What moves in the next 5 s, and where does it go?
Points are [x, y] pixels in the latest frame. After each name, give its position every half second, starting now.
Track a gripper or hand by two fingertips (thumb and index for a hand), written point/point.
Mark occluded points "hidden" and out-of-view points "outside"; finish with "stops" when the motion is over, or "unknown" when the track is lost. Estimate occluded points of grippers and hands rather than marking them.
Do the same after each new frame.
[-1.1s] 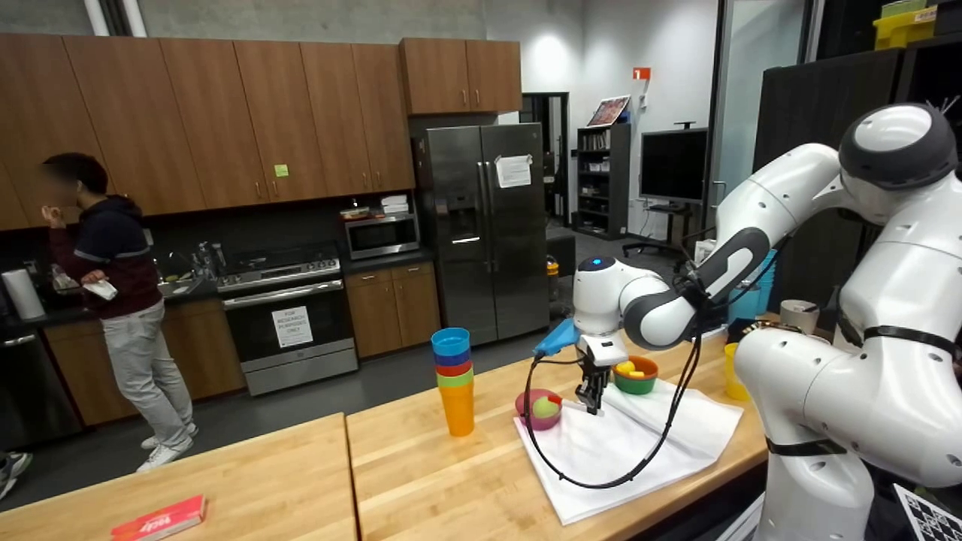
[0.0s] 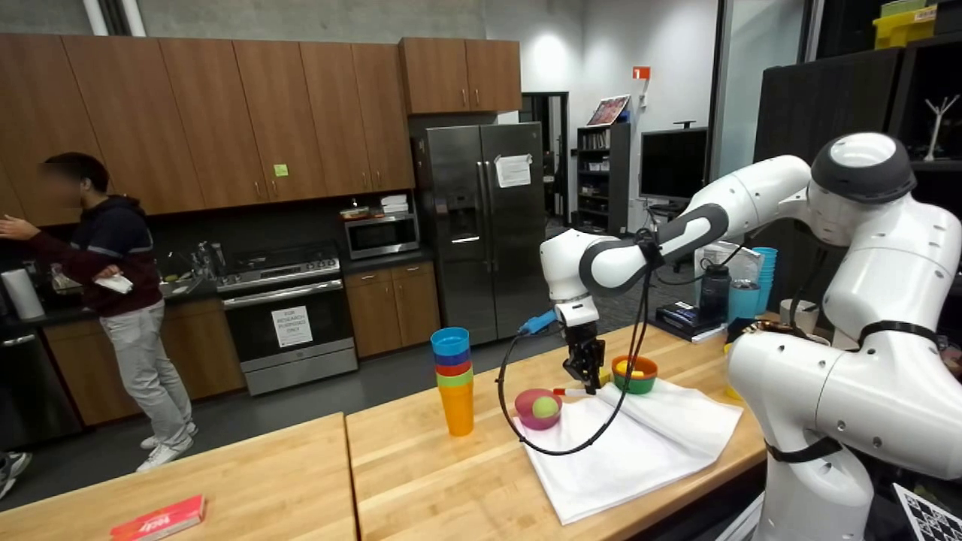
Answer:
red spatula with white handle: [573, 392] [574, 393] [575, 394] [575, 395] [572, 394] [562, 395] [556, 402] stops
hand on the left: [6, 216]/[0, 224] [7, 216]/[0, 222] [7, 216]/[0, 221] [11, 217]/[2, 220] [24, 217]/[12, 219] [49, 213]/[41, 211] [79, 224]/[82, 221] stops
gripper: [591, 394]/[595, 391] [588, 386]/[592, 383] [589, 390]/[593, 387] [588, 393]/[591, 390] [583, 391]/[586, 388] [572, 394]/[575, 391] [566, 397]/[575, 389] [576, 391]/[589, 375] [631, 340]/[642, 313] [698, 322]/[705, 290] [712, 327]/[714, 295]

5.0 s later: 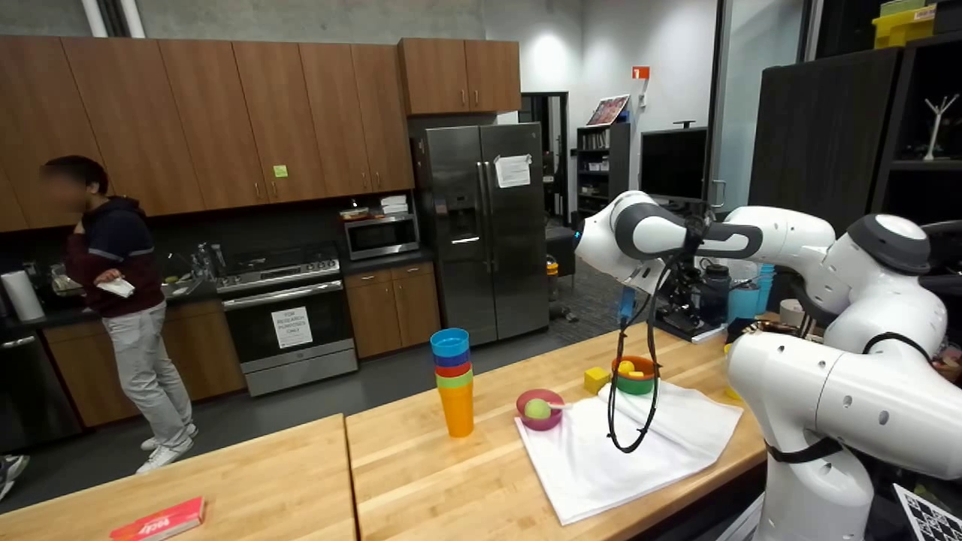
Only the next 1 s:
gripper: [712, 327]/[714, 295] [693, 348]/[702, 321] [650, 358]/[672, 331]

